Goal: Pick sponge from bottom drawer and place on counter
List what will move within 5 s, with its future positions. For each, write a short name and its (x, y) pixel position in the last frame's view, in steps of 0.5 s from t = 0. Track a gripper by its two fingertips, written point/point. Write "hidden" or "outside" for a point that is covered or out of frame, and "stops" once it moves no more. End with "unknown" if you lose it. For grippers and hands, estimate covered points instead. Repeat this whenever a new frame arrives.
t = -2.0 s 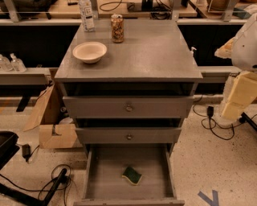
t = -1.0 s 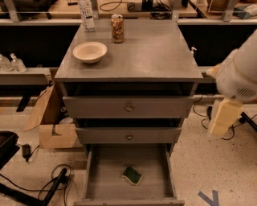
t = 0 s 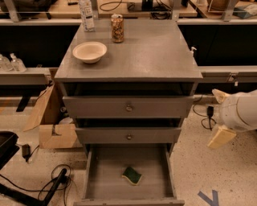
robot gripper: (212, 90)/(208, 146) (210, 95)/(205, 150) (202, 111)/(196, 163) (197, 128)/(186, 174) (192, 136)/(179, 179) (187, 141)/(174, 181) (183, 146)/(169, 184) (172, 150)/(158, 185) (160, 154)/(148, 186) (151, 158)/(139, 187) (144, 161)/(133, 190)

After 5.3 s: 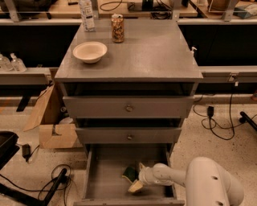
green and yellow sponge: (132, 176) (132, 176) (132, 175) (132, 174) (139, 170) (149, 164) (161, 142) (172, 116) (177, 100) (179, 88) (178, 72)
robot gripper: (140, 163)/(128, 191) (138, 165)/(129, 188) (137, 167)/(130, 184) (137, 169)/(131, 182) (143, 165)/(138, 179) (153, 158)/(149, 175) (166, 135)/(163, 152) (176, 110)/(173, 127) (182, 93)/(179, 111) (186, 81)/(182, 100) (185, 66)/(182, 83)

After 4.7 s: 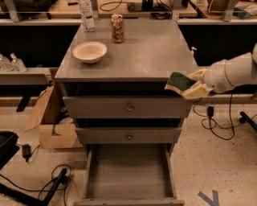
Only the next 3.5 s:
green and yellow sponge: (180, 84) (176, 71) (169, 68) (170, 57) (170, 46) (170, 39) (169, 40) (168, 41)
robot gripper: (187, 77)/(183, 96) (183, 66)/(179, 81) (176, 64)/(172, 77) (177, 54)/(172, 67) (177, 44)/(172, 57) (178, 37)/(172, 50) (177, 38)/(171, 51) (175, 39)/(170, 51)

